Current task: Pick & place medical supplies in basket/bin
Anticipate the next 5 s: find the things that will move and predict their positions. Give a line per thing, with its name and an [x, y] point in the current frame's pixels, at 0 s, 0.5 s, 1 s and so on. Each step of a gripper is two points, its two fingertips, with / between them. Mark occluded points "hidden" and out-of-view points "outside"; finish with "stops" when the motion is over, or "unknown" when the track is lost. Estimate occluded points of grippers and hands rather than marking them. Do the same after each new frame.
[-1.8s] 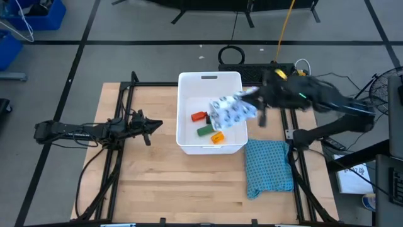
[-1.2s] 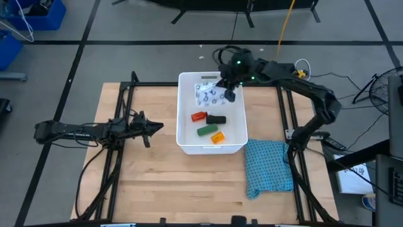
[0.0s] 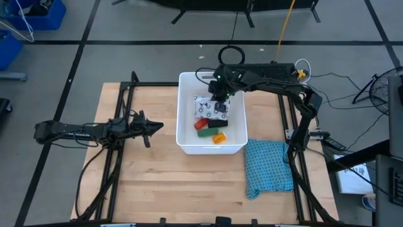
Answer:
robot's right gripper: [210, 98]/[210, 98] [211, 99]/[211, 93] [229, 120]/[228, 119] [252, 128]/[252, 128] [251, 135]/[251, 135] [253, 137]/[253, 137] stops

